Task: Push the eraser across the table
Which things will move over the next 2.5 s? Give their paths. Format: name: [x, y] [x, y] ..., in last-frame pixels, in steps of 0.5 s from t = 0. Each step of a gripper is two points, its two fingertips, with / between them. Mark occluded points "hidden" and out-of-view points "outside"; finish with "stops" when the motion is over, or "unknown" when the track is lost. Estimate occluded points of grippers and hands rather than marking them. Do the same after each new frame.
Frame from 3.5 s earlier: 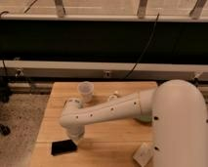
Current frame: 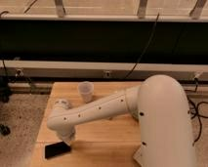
black eraser: [57, 150] [57, 150] [55, 151] [53, 152] [51, 153] [41, 158]
robot's right gripper: [70, 146]/[66, 143] [71, 146]/[67, 143] [69, 147]/[65, 144] [67, 147]/[63, 144] [65, 148]/[61, 145] [55, 151]/[50, 149]

